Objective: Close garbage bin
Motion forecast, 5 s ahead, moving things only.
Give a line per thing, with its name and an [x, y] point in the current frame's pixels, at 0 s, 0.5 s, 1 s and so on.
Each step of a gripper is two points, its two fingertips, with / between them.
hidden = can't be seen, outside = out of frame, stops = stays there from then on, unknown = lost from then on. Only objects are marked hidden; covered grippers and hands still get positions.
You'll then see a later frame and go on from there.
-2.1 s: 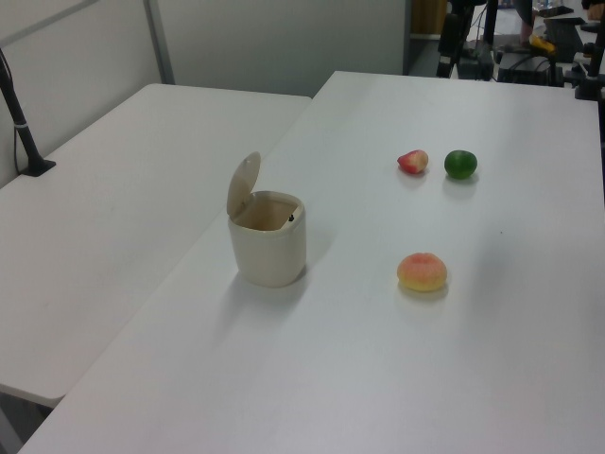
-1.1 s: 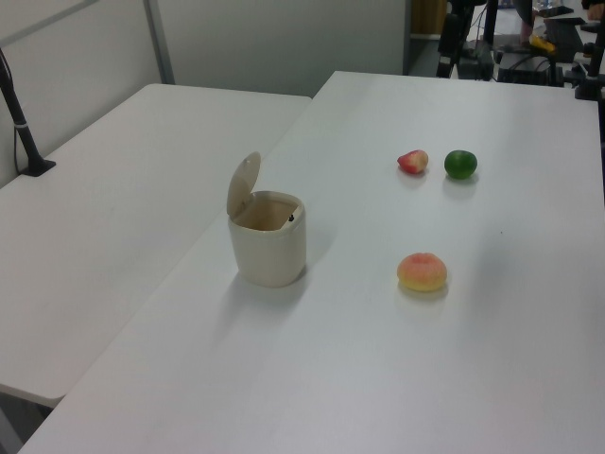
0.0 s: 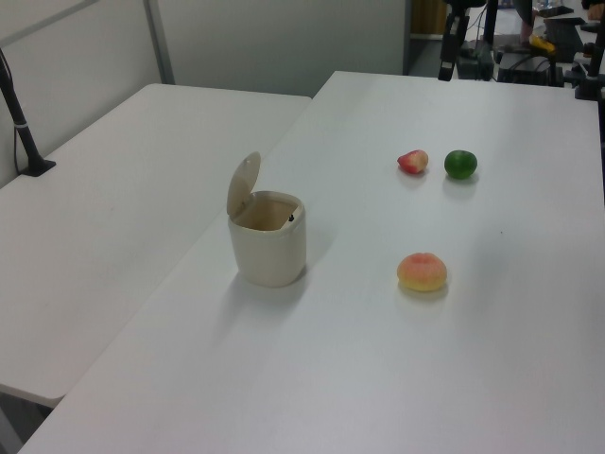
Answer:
cream garbage bin lid: [243, 185] [243, 185] [243, 185] [243, 185] [243, 185] [243, 185] [243, 185] [243, 185] [245, 186] [251, 189] [259, 197]
gripper: [445, 80]/[444, 82] [408, 77]/[408, 77] [351, 79]/[351, 79] [307, 108]/[307, 108] [267, 114]/[267, 114] [252, 129]/[252, 129] [249, 140]/[248, 140] [249, 149]/[249, 149] [250, 152]/[249, 153] [255, 162]/[255, 163] [273, 187]/[273, 187]

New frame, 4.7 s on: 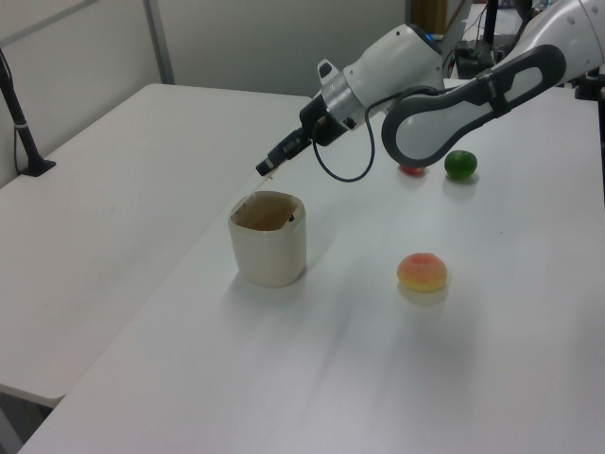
cream garbage bin lid: [254, 190] [261, 201] [267, 209] stops
gripper: [261, 171]/[260, 171] [279, 193]/[279, 193] [287, 204]/[287, 204] [288, 205]/[288, 205] [288, 206]/[288, 206] [288, 207]/[288, 207] [289, 206]/[289, 206] [306, 179]/[305, 179] [364, 136]/[360, 140] [443, 78]/[426, 91] [490, 53]/[471, 66]

